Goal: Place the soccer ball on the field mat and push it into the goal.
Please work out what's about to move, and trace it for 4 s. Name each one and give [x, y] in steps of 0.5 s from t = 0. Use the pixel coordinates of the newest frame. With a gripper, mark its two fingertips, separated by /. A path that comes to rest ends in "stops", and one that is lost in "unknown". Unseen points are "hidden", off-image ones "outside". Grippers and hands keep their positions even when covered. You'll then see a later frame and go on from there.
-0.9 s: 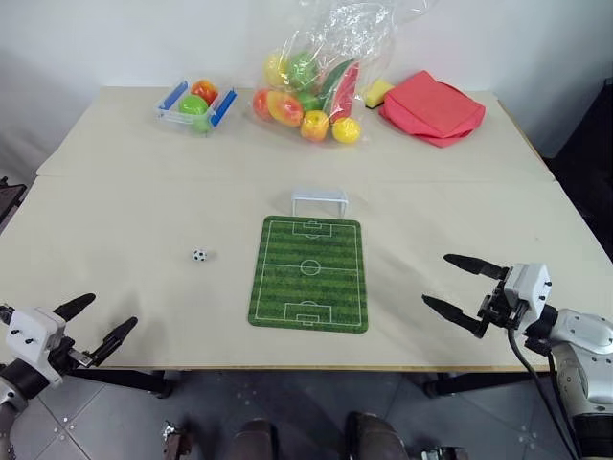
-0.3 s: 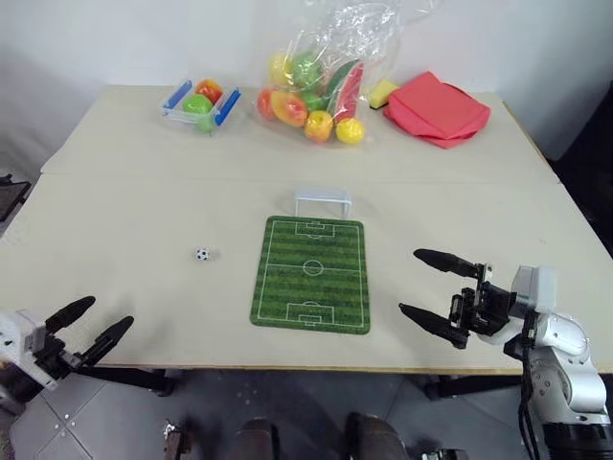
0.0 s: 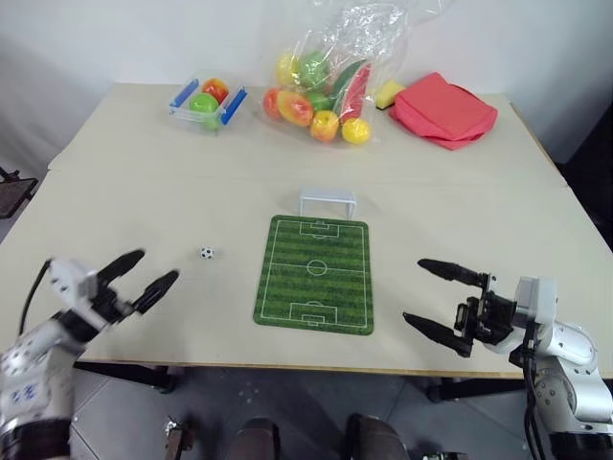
small soccer ball: [207, 253] [198, 256] [200, 256] [290, 291] [314, 310] [310, 308] stops
left gripper: [145, 251]/[178, 272] [191, 241]/[220, 260] [205, 247]/[216, 255] [301, 283]/[303, 299] [325, 303]/[326, 320] [325, 296]/[326, 327] [323, 297]/[324, 326] [321, 309]/[322, 327] [319, 320]/[319, 329]
right gripper: [418, 262]/[403, 314] [418, 279]/[402, 327] [428, 289]/[413, 336] [468, 297]/[456, 344] [456, 291]/[445, 341] [441, 280]/[427, 329] [436, 285]/[424, 336] [440, 299]/[430, 352] [444, 313]/[436, 368]

